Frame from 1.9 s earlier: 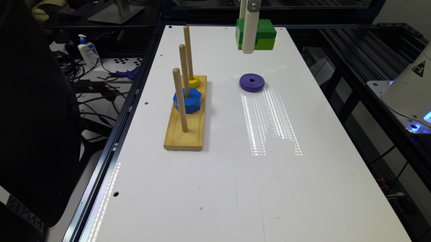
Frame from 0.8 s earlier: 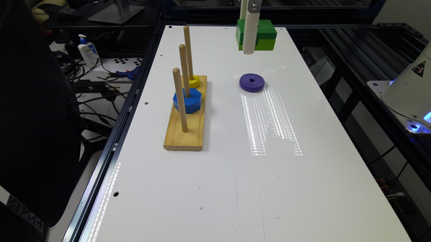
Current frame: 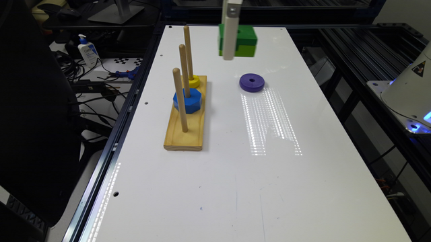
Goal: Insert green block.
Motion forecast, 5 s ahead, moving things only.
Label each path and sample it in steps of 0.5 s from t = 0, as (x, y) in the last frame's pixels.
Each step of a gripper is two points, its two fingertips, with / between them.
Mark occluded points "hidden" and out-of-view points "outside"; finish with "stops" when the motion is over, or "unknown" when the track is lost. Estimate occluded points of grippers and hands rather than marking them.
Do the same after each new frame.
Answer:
green block: (238, 41) (215, 44) (206, 44) (197, 45) (192, 49) (188, 54) (183, 59) stops
white robot gripper: (228, 59)/(224, 43) (205, 62)/(204, 46) (197, 62)/(196, 46) (188, 63)/(188, 47) (182, 68)/(185, 51) (178, 73)/(183, 56) (174, 79)/(180, 60) stops

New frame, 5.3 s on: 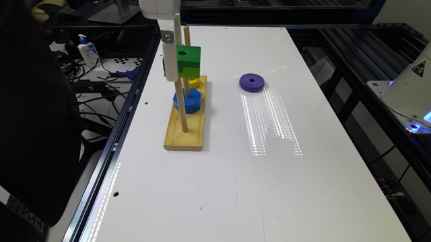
green block: (182, 61) (182, 60) (181, 59) (178, 61) (175, 63) (175, 62) (175, 61) (175, 63) (175, 70) (176, 76) (176, 79)
white robot gripper: (172, 81)/(180, 62) (172, 79)/(180, 61) (172, 78)/(179, 59) (168, 80)/(176, 61) (166, 81)/(174, 63) (166, 81)/(174, 62) (166, 80)/(174, 61) (166, 82)/(174, 63) (166, 89)/(174, 70) (167, 95)/(175, 75) (167, 97)/(175, 78)

